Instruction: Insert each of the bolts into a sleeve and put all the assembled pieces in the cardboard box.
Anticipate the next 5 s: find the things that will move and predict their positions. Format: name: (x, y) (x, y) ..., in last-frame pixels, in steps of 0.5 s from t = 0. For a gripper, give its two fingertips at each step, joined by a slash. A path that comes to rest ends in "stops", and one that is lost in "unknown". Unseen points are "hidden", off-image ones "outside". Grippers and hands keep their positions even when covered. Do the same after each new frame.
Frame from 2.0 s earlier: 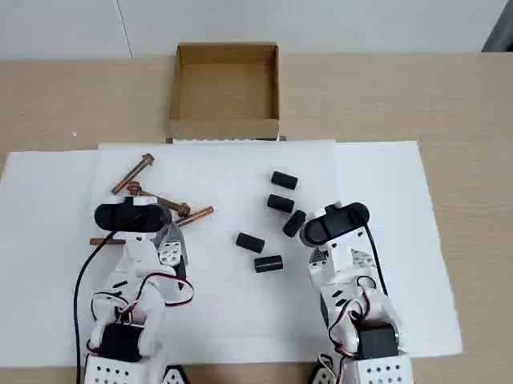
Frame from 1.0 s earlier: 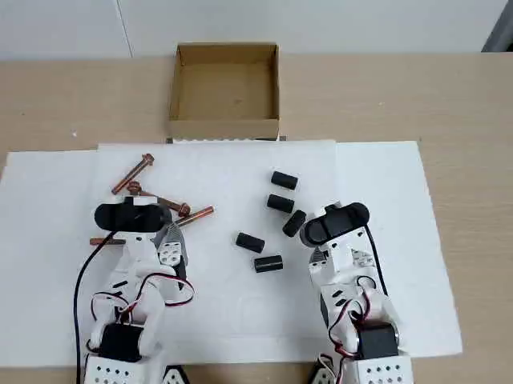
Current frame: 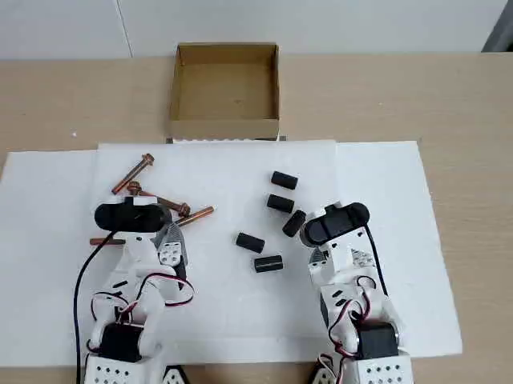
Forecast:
left gripper: (161, 208)/(168, 211) (168, 205)/(176, 211) (160, 207)/(168, 210) (158, 190)/(166, 190) (163, 184)/(170, 186) (155, 181)/(163, 182) (124, 188)/(135, 188) (116, 210)/(138, 214) (117, 232)/(145, 238) (123, 230)/(151, 242) (131, 239)/(159, 254)
right gripper: (313, 226)/(321, 223) (313, 226)/(321, 223) (313, 226)/(321, 223) (313, 226)/(321, 223) (317, 226)/(324, 224) (336, 227)/(344, 225) (347, 222)/(357, 220) (321, 214)/(334, 206) (296, 210)/(310, 194) (281, 208)/(294, 188) (279, 210)/(289, 194)

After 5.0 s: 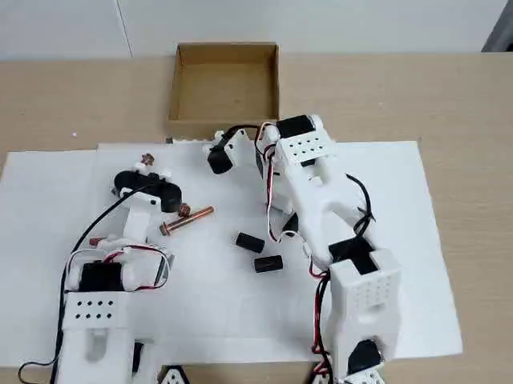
black sleeve: (281, 203) (295, 198) (309, 193) (324, 187) (346, 198) (347, 198) (347, 198) (347, 198) (347, 198) hidden hidden
left gripper: (131, 239)/(159, 254) (128, 226)/(156, 239) (125, 213)/(153, 224) (123, 199)/(150, 210) (111, 163)/(136, 173) (119, 163)/(141, 175) (128, 161)/(146, 172) (132, 162)/(149, 171) (133, 164)/(143, 171) (133, 153)/(142, 158) (133, 137)/(142, 142)
right gripper: (279, 210)/(289, 194) (293, 205)/(301, 189) (307, 199)/(314, 184) (321, 194)/(326, 179) (344, 205)/(347, 190) (345, 205)/(349, 190) (345, 205)/(349, 190) (345, 205)/(349, 190) (345, 205)/(349, 190) (346, 205)/(352, 192) (347, 204)/(356, 193)

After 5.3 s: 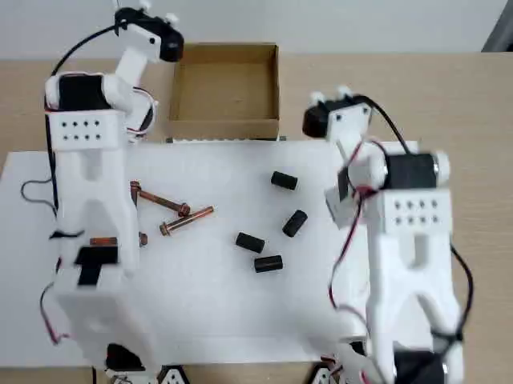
black sleeve: hidden (354, 223) (332, 222) (290, 230) (255, 241) (243, 246) (244, 246) (244, 246) (244, 246) (244, 246) hidden
copper bolt: hidden (152, 192) (158, 185) (180, 199) (196, 208) (206, 211) (222, 222) (235, 234) (241, 244) (264, 241) (292, 228)
left gripper: (133, 128)/(143, 133) (150, 178)/(161, 182) (153, 178)/(166, 179) (170, 190)/(183, 187) (184, 199)/(197, 192) (192, 201)/(206, 194) (209, 213)/(223, 207) (218, 222)/(236, 218) (215, 220)/(244, 222) (182, 212)/(211, 215) (138, 203)/(151, 203)
right gripper: (347, 204)/(359, 194) (345, 228)/(362, 224) (321, 224)/(341, 220) (279, 232)/(299, 225) (244, 244)/(263, 233) (234, 252)/(252, 239) (233, 252)/(252, 239) (235, 251)/(252, 239) (234, 252)/(252, 239) (253, 243)/(271, 232) (282, 219)/(301, 211)

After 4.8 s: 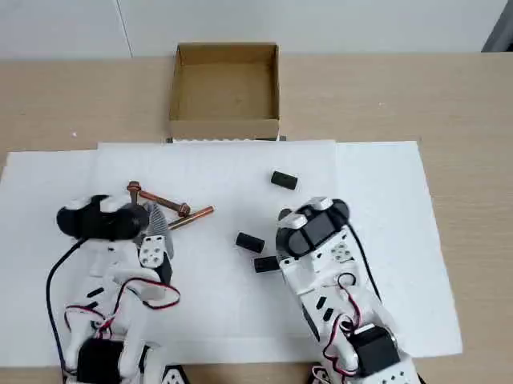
black sleeve: hidden hidden (291, 161) (272, 114) (254, 82) (244, 74) (240, 84) hidden hidden hidden (256, 98)
copper bolt: (292, 228) hidden hidden (272, 116) (255, 84) (245, 76) (242, 89) (245, 96) (249, 97) (254, 97) (256, 98)
right gripper: (281, 229)/(300, 220) (283, 205)/(302, 198) (281, 163)/(300, 158) (263, 118)/(281, 113) (246, 86)/(263, 82) (237, 79)/(253, 74) (234, 87)/(251, 82) (238, 87)/(262, 81) (252, 93)/(275, 86) (267, 98)/(288, 91) (279, 126)/(299, 117)

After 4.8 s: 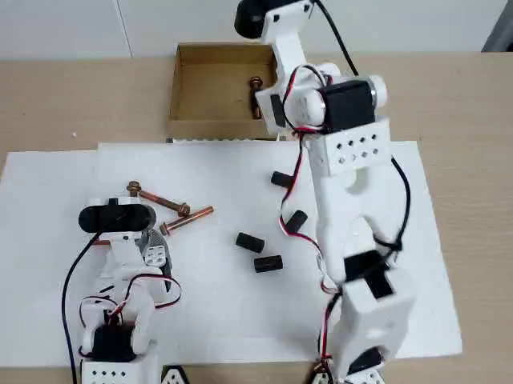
black sleeve: (284, 180) (284, 180) hidden hidden hidden hidden hidden hidden (309, 193) (332, 225) (339, 233)
left gripper: (143, 208)/(151, 210) (143, 208)/(151, 210) (143, 208)/(151, 210) (143, 208)/(151, 210) (143, 208)/(151, 210) (143, 208)/(151, 210) (143, 208)/(151, 210) (143, 208)/(151, 210) (143, 208)/(151, 210) (131, 200)/(140, 201) (130, 205)/(143, 208)
right gripper: (275, 102)/(296, 94) (285, 164)/(303, 152) (281, 186)/(297, 170) (278, 190)/(293, 169) (279, 190)/(290, 169) (280, 187)/(289, 172) (283, 184)/(290, 171) (290, 181)/(299, 168) (303, 196)/(312, 182) (329, 233)/(338, 217) (336, 241)/(344, 225)

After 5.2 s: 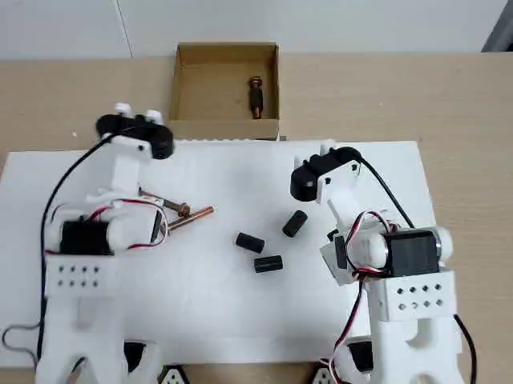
black sleeve: (339, 234) (339, 233) (339, 227) (338, 222) (338, 226) (337, 226) (338, 227) (339, 228) hidden (352, 236) (315, 235)
copper bolt: (133, 207) (133, 207) (133, 207) (133, 207) (133, 207) (133, 207) (132, 187) (143, 148) (167, 146) (181, 176) (171, 191)
left gripper: (131, 208)/(146, 213) (115, 183)/(135, 186) (110, 184)/(133, 185) (112, 189)/(133, 188) (118, 197)/(138, 196) (126, 204)/(139, 204) (128, 184)/(138, 184) (139, 141)/(150, 142) (161, 137)/(174, 140) (174, 169)/(189, 172) (163, 189)/(182, 185)
right gripper: (336, 242)/(345, 226) (336, 241)/(345, 225) (336, 235)/(344, 219) (335, 230)/(344, 214) (334, 234)/(343, 218) (333, 234)/(343, 218) (334, 235)/(344, 219) (339, 243)/(352, 229) (342, 249)/(363, 239) (339, 241)/(362, 234) (302, 239)/(325, 230)

